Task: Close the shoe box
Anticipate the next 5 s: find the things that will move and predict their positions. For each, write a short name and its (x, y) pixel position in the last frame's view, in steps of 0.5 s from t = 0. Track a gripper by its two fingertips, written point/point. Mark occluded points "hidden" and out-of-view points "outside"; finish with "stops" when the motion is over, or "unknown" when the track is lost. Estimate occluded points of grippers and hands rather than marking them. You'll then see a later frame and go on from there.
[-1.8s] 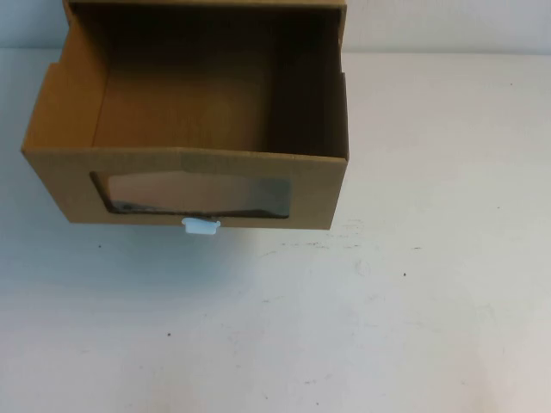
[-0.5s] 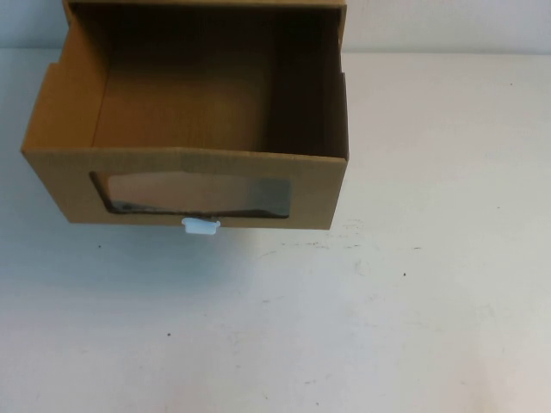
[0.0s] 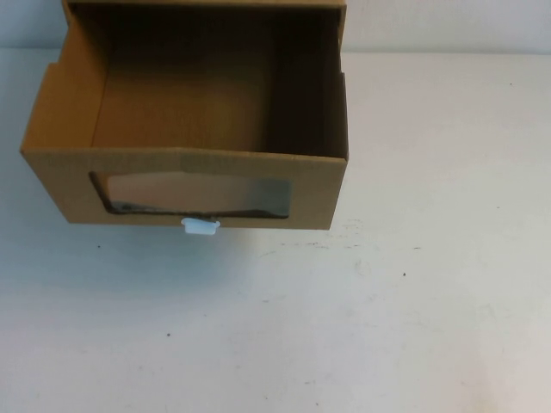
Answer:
right gripper: outside outside outside outside outside (519, 337)/(523, 329) (359, 236)/(361, 226) (267, 215)/(272, 208) (175, 194)/(182, 189) (182, 174)/(190, 169) (165, 162)/(173, 157)

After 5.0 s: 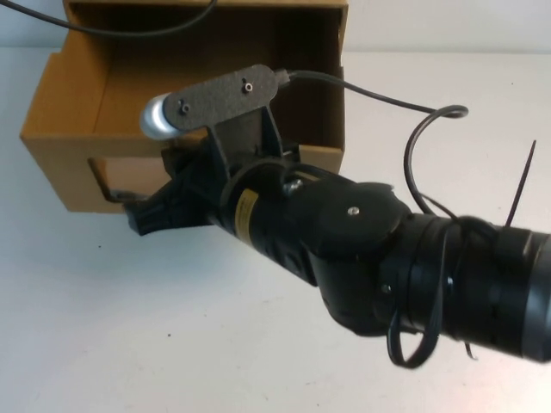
brown cardboard shoe box drawer: (190, 110) (196, 97) (201, 89) (204, 85) (207, 80) (210, 74) (213, 67) (211, 64) (210, 61) stops
right gripper: (165, 162)/(173, 157) (170, 119)/(178, 114) (178, 99)/(186, 94) (188, 93)/(196, 88) (195, 82)/(203, 78) (197, 63)/(205, 59) (199, 45)/(207, 40) (256, 87)/(264, 81) (313, 128)/(321, 121) (369, 170)/(379, 161) (364, 182)/(373, 173)

